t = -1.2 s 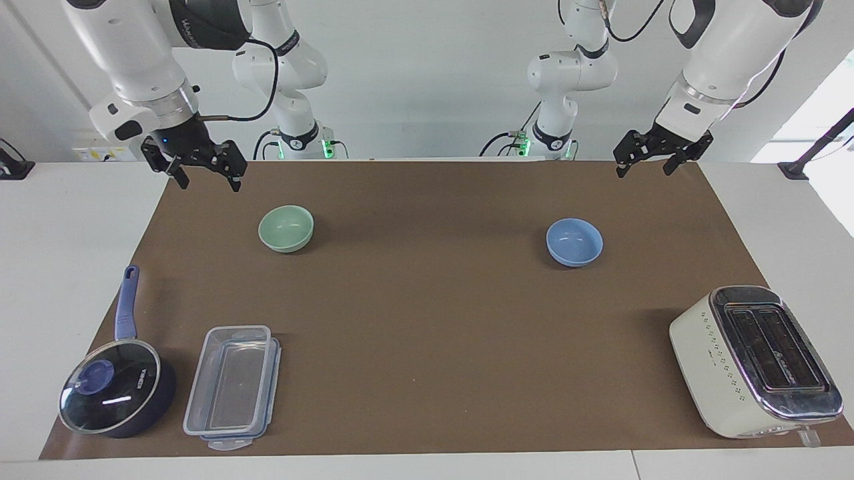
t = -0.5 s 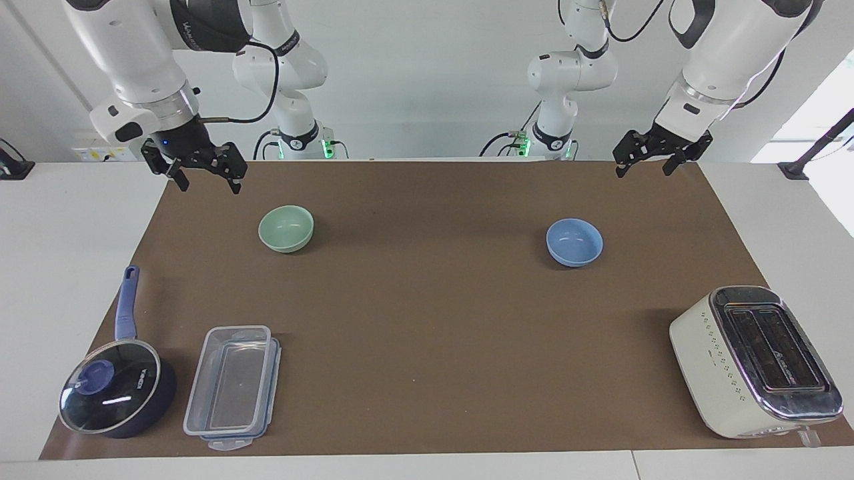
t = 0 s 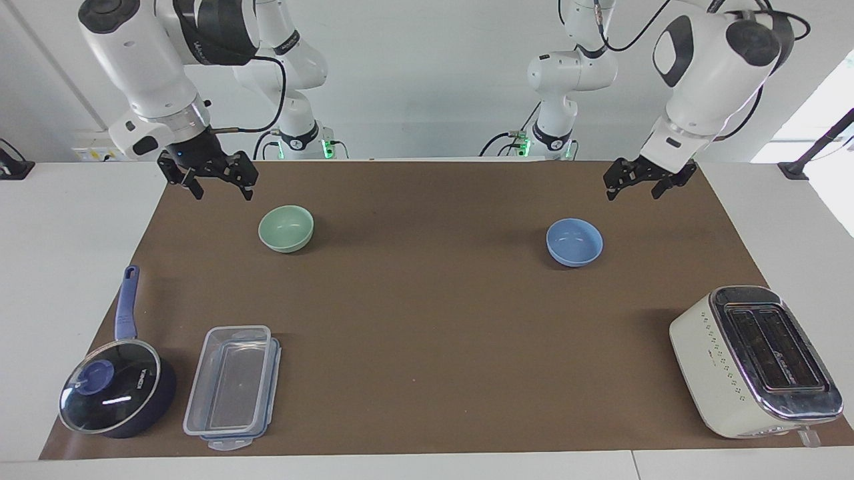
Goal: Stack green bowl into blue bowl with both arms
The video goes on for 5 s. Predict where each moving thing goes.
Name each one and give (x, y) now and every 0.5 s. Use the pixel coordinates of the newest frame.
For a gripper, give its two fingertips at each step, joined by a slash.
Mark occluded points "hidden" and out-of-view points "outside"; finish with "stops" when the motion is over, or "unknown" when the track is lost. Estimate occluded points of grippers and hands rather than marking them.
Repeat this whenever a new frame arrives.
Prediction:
green bowl: (286, 229) (286, 229) (286, 229) (286, 229) (287, 228) (280, 221) (265, 213) (270, 203) (314, 201) (382, 206) (421, 220)
blue bowl: (574, 243) (574, 243) (574, 243) (573, 241) (549, 235) (476, 226) (437, 223) (438, 233) stops
robot's left gripper: (614, 195)/(656, 193) (589, 232)/(625, 234) (582, 233)/(614, 235) (590, 237)/(598, 238) (595, 238)/(597, 238) (487, 223)/(488, 224) (460, 227)/(462, 227) (457, 233)/(460, 234) (462, 222)/(495, 223) (595, 193)/(634, 196) (621, 193)/(663, 193)
robot's right gripper: (201, 195)/(247, 196) (221, 213)/(263, 208) (241, 218)/(279, 213) (254, 225)/(286, 221) (262, 226)/(266, 226) (253, 221)/(255, 221) (230, 208)/(232, 208) (244, 200)/(246, 200) (280, 198)/(282, 198) (355, 198)/(356, 198) (400, 221)/(402, 221)

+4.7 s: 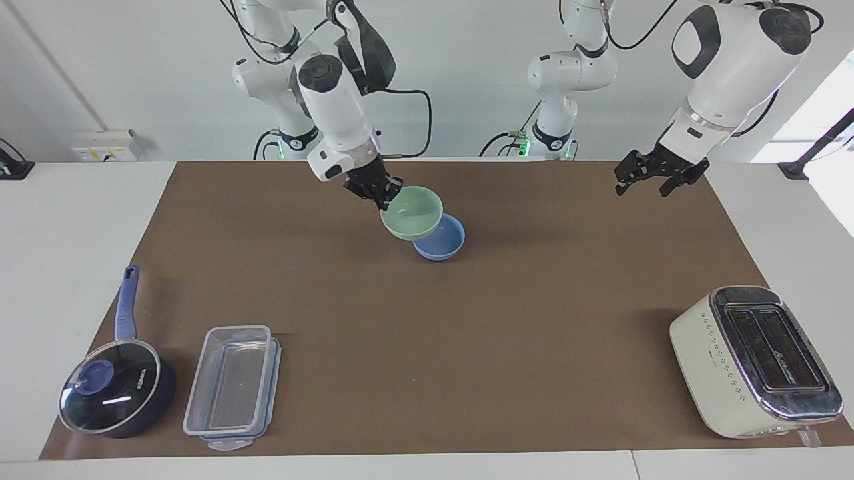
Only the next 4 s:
green bowl: (411, 213) (430, 226) (434, 226) (435, 227) stops
robot's left gripper: (622, 192)/(662, 193) (621, 193)/(662, 194) (629, 175)/(674, 175) (625, 165)/(671, 166) (631, 175)/(676, 175) stops
robot's right gripper: (382, 208)/(384, 208) (405, 224)/(407, 224) (409, 223)/(411, 223) (409, 226)/(410, 226) (400, 224)/(419, 224) (344, 211)/(380, 212) (251, 202)/(292, 206) (186, 190)/(232, 196) (183, 183)/(230, 189)

